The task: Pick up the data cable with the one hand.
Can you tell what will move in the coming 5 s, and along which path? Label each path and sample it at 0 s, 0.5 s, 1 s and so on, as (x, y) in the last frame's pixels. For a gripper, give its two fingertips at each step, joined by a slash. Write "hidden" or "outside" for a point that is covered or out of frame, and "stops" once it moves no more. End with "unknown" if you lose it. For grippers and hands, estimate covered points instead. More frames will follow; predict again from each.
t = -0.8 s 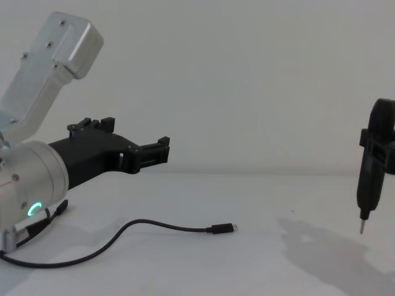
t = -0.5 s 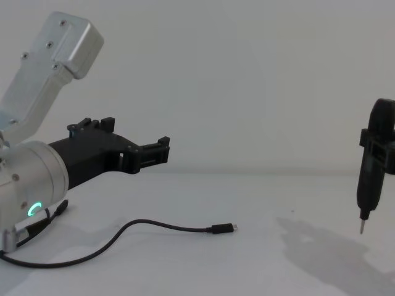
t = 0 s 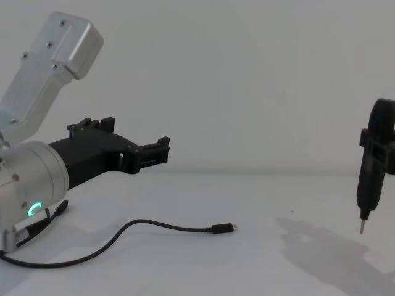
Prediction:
left gripper: (165, 149)/(109, 128) (165, 149)/(109, 128) (169, 150)/(114, 128) (172, 160)/(123, 138) (170, 177)/(124, 154) (165, 193)/(120, 170) (160, 210)/(116, 187) (160, 221)/(116, 199) (160, 230)/(117, 209) (157, 235)/(120, 217) (149, 234)/(125, 222)

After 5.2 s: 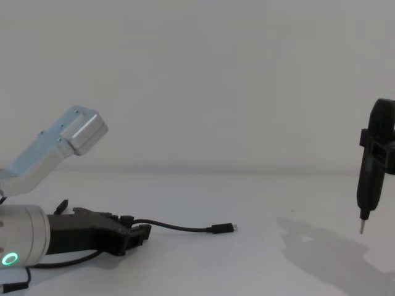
black test pen: (375, 160) (364, 160) (354, 160) (344, 160) (319, 150) (295, 141) (271, 131) (262, 141) (251, 149) (242, 155) (235, 158)
left gripper: (146, 233)/(128, 224) (144, 232)/(130, 225) (141, 231)/(131, 226) (139, 229)/(133, 227) (140, 228)/(134, 226) (141, 227)/(135, 225) stops
right gripper: (364, 138)/(384, 136) (355, 139)/(375, 137) (345, 139)/(366, 138) (336, 139)/(357, 139) (312, 131)/(332, 130) (288, 122)/(308, 121) (264, 113)/(283, 112) (254, 122)/(274, 121) (244, 131)/(263, 130) (234, 136)/(253, 136) (227, 139)/(246, 139)

